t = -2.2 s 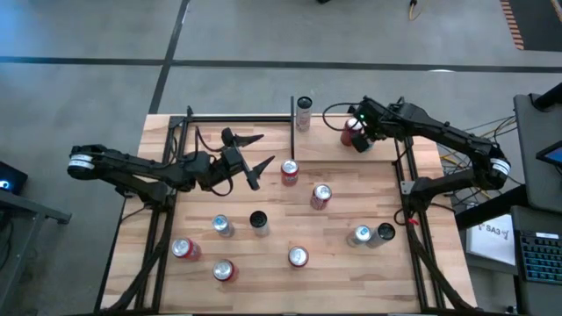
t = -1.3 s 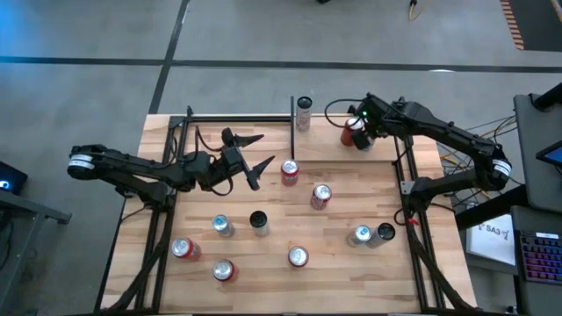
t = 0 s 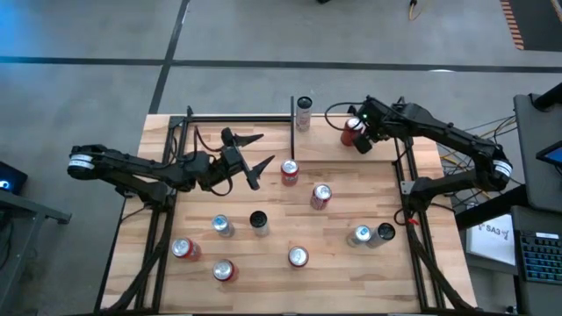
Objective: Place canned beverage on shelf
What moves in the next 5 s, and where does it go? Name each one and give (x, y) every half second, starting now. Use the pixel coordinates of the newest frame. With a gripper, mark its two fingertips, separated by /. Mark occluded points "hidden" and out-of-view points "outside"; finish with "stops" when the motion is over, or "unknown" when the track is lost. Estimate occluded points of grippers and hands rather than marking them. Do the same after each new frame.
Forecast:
robot's right gripper: (372, 131)/(372, 131) (368, 128)/(368, 128) (370, 131)/(370, 131) (371, 129)/(371, 129) (370, 130)/(370, 130) (371, 132)/(372, 131) (370, 129)/(370, 129) (377, 145)/(377, 145) (373, 140)/(373, 140) (376, 136)/(376, 136) (375, 136)/(375, 136)

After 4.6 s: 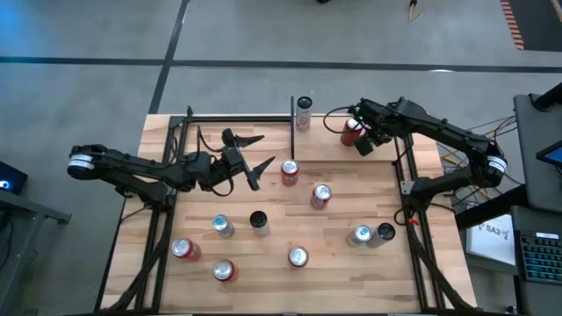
robot's right gripper: (377, 137)/(377, 137) (372, 134)/(372, 134) (375, 136)/(375, 136) (376, 131)/(376, 131) (376, 132)/(376, 132) (375, 133)/(375, 133) (373, 127)/(373, 127) (373, 132)/(373, 132) (372, 125)/(372, 125) stops

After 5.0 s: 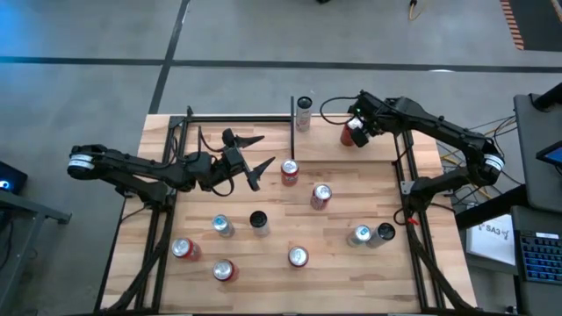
robot's right gripper: (372, 125)/(372, 125) (363, 116)/(363, 116) (371, 114)/(371, 114) (373, 113)/(373, 113) (373, 110)/(373, 110) (377, 125)/(377, 125) (376, 123)/(376, 123) (380, 120)/(380, 120) (379, 125)/(379, 125) (374, 119)/(374, 119) (379, 120)/(379, 120)

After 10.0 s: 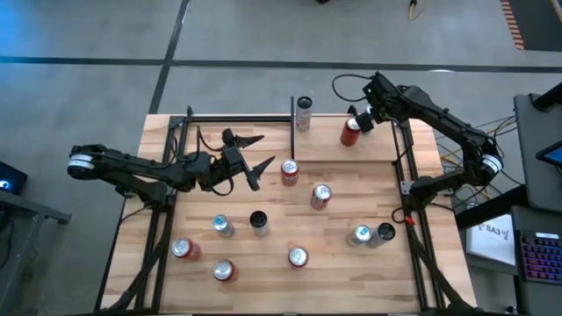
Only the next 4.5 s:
robot's right gripper: (378, 113)/(378, 113) (373, 104)/(373, 104) (368, 107)/(368, 107) (367, 108)/(367, 108) (366, 110)/(366, 110) (369, 112)/(369, 112) (370, 111)/(370, 111) (373, 119)/(373, 119) (379, 126)/(379, 126) (374, 123)/(374, 123)

